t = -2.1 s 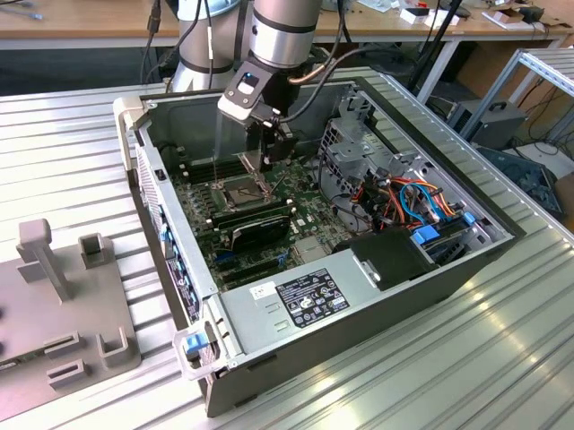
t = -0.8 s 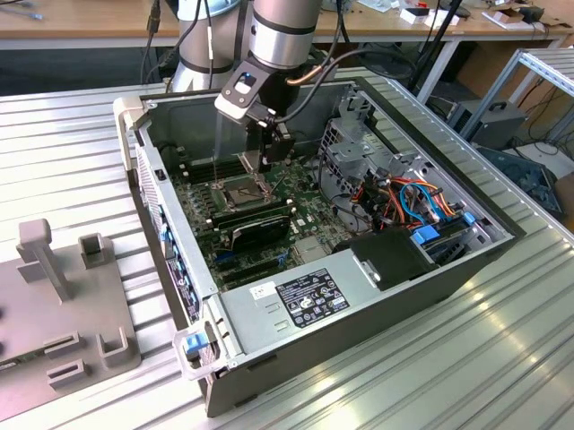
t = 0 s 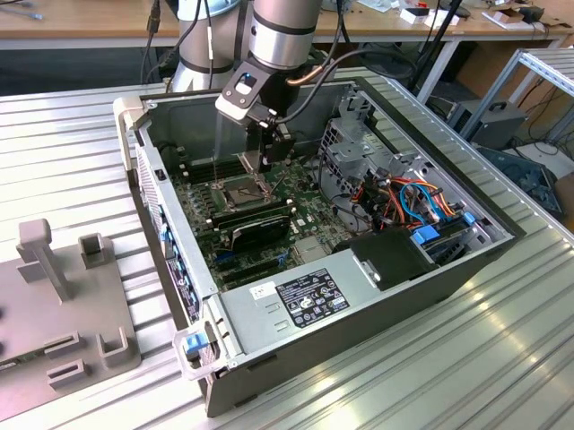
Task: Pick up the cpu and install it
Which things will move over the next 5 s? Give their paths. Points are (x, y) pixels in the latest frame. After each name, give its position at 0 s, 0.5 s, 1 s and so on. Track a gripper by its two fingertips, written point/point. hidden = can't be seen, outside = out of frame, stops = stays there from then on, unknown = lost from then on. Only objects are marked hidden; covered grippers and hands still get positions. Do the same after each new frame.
square silver CPU chip: (251, 161) (251, 161) (251, 163) (250, 165) (249, 168) (248, 171) (246, 173) (245, 176) stops
gripper: (264, 169)/(253, 151) (264, 169)/(253, 151) (263, 170)/(252, 152) (263, 173)/(252, 154) (261, 175)/(250, 157) (260, 178)/(249, 160) (258, 181)/(248, 163) (258, 184)/(247, 165) (257, 185)/(247, 167) stops

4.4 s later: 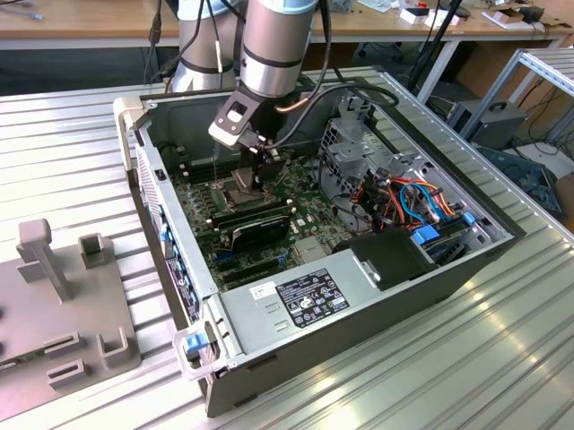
gripper: (256, 186)/(246, 168) (255, 187)/(245, 169) (255, 188)/(245, 170) (254, 188)/(244, 170) (253, 190)/(243, 172) (252, 193)/(242, 175) stops

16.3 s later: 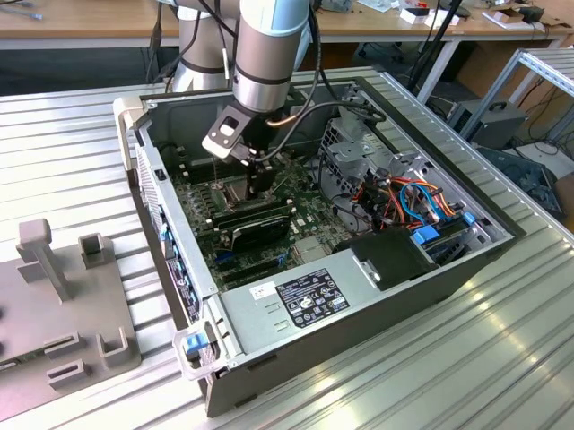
gripper: (252, 195)/(240, 172) (253, 192)/(240, 169) (253, 192)/(240, 169) (251, 190)/(241, 173) (249, 187)/(243, 177) (246, 182)/(246, 182) (246, 183)/(245, 183) (245, 185)/(245, 185) (245, 186)/(245, 186) (246, 181)/(246, 180) (248, 170)/(248, 170)

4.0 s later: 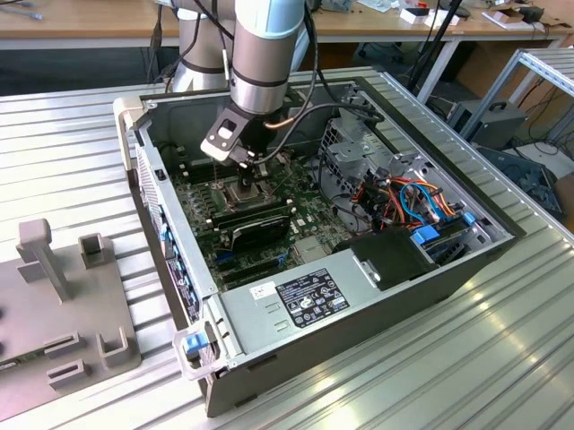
gripper: (245, 186)/(245, 186) (246, 181)/(246, 180) (248, 170)/(248, 170) (249, 167)/(248, 167) (249, 167)/(249, 167) (249, 167)/(249, 166) (249, 165)/(249, 165) stops

